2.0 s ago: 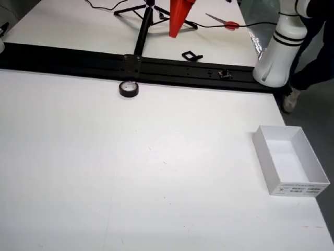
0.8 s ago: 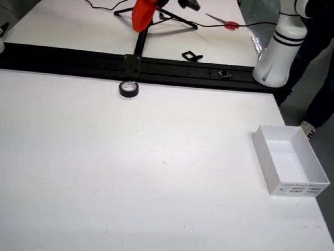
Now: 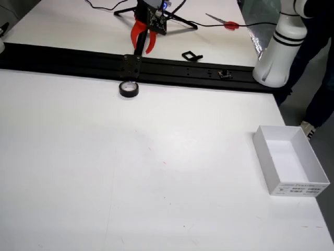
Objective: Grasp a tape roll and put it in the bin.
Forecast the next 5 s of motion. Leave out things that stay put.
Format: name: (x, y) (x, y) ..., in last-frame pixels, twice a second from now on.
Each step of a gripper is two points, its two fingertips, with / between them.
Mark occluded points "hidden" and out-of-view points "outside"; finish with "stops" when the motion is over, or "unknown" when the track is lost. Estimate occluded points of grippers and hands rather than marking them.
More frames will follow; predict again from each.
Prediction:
black tape roll: (129, 89) (129, 89) (129, 89) (129, 90) (130, 91) (130, 92) (130, 92) (130, 92) (130, 92) (129, 91) (138, 98)
gripper: (131, 43)/(149, 50) (122, 60)/(140, 67) (125, 70)/(142, 76) (126, 77)/(143, 82) (125, 79)/(144, 84) (124, 75)/(144, 80) (124, 78)/(142, 83) (125, 81)/(142, 85) (130, 85)/(143, 87) (138, 87)/(138, 87) (137, 87)/(137, 87)

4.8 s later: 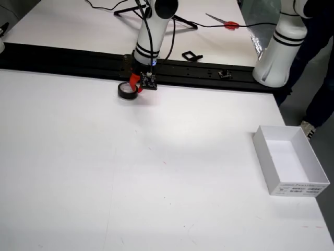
black tape roll: (128, 90) (153, 108) (179, 126) (244, 130) (314, 127) (300, 150) (290, 168) (291, 172) stops
gripper: (138, 87)/(138, 87) (141, 92)/(141, 92) (179, 114)/(179, 114) (244, 126)/(243, 126) (307, 114)/(306, 114) (333, 112)/(313, 105) (318, 115)/(313, 113) (240, 111)/(240, 111) (161, 69)/(162, 69) (150, 26)/(151, 26) (153, 10)/(153, 10)

